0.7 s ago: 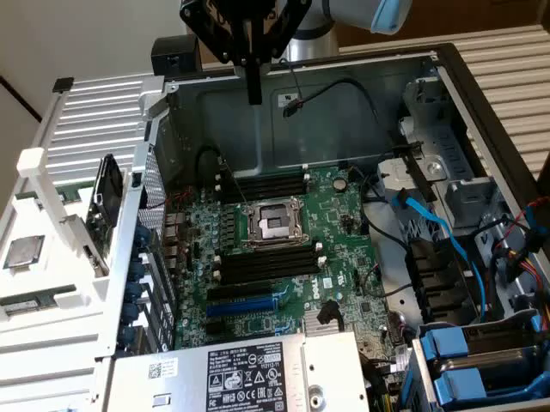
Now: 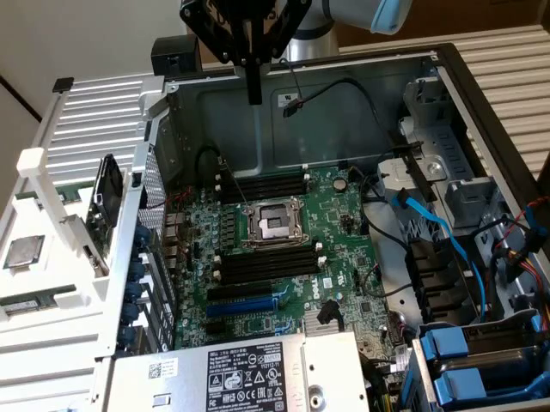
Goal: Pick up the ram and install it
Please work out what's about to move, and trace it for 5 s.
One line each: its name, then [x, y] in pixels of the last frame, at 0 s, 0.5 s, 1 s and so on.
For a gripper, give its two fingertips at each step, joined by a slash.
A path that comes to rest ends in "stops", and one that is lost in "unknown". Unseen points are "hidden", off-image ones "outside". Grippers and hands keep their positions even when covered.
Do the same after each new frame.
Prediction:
black robot gripper: [253, 104]/[259, 104] [253, 104]/[259, 104] [248, 103]/[254, 103] [241, 100]/[247, 100] [230, 101]/[236, 101] [218, 103]/[225, 102] [208, 104]/[215, 103] [197, 105]/[204, 104] [187, 106]/[194, 105] [177, 107]/[184, 106] [164, 109]/[171, 108]

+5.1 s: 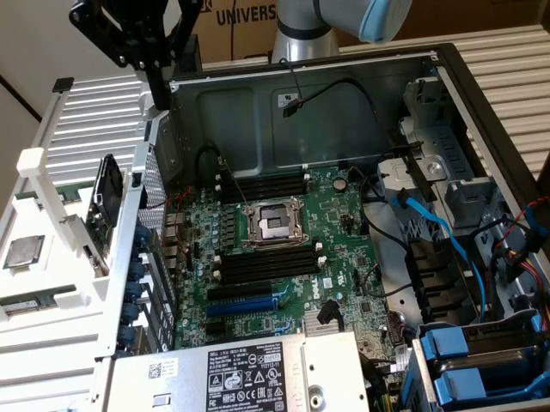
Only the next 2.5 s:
black robot gripper: [159, 110]/[167, 109] [138, 112]/[146, 111] [109, 116]/[117, 115] [74, 120]/[82, 119] outside outside

